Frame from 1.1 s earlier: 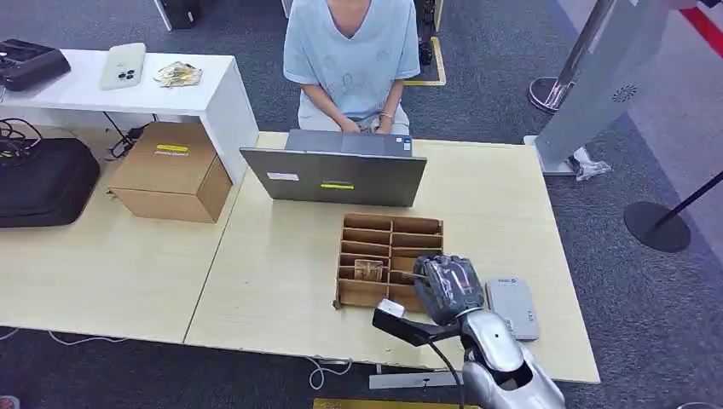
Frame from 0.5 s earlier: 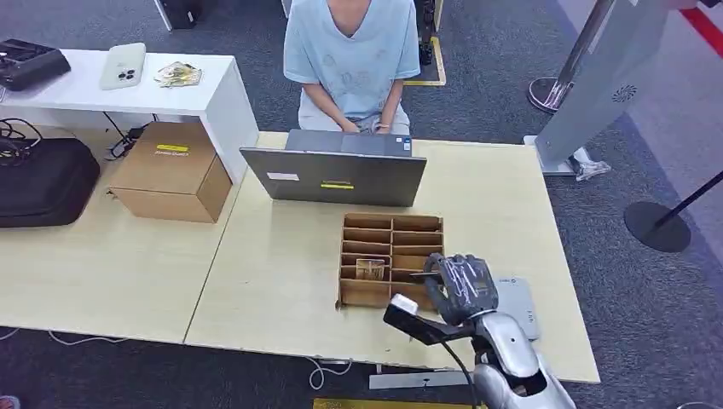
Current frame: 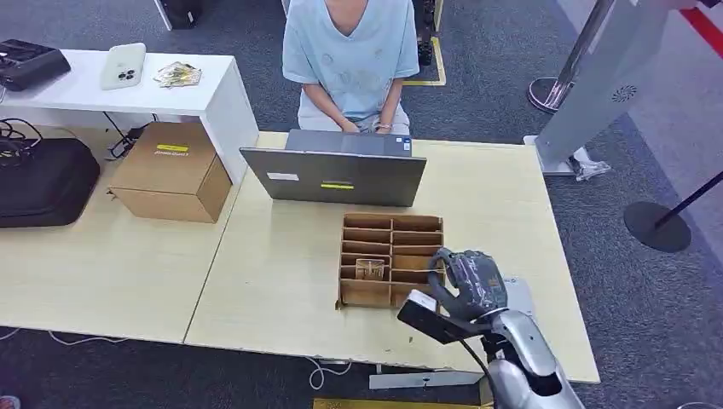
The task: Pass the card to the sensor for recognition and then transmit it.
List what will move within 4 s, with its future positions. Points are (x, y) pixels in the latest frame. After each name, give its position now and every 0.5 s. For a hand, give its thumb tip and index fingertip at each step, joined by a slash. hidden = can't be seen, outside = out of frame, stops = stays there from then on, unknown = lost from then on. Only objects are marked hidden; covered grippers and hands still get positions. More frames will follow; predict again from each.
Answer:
yellow printed card: (419, 271) (418, 263) (409, 206) (401, 149) (365, 102) (354, 104) (358, 121) (360, 116) (351, 107)
five-fingered robot hand: (433, 275)/(433, 267) (426, 267)/(424, 259) (419, 210)/(418, 202) (412, 154)/(412, 145) (373, 104)/(378, 96) (357, 105)/(364, 98) (358, 122)/(365, 114) (365, 120)/(373, 112) (368, 104)/(400, 87)
human hand on the right: (376, 131)/(375, 139) (376, 131)/(375, 139) (380, 130)/(379, 138) (383, 128)/(382, 137) (381, 117)/(376, 125) (371, 117)/(364, 127) (361, 121)/(352, 134) (359, 121)/(355, 129) (360, 105)/(349, 116)

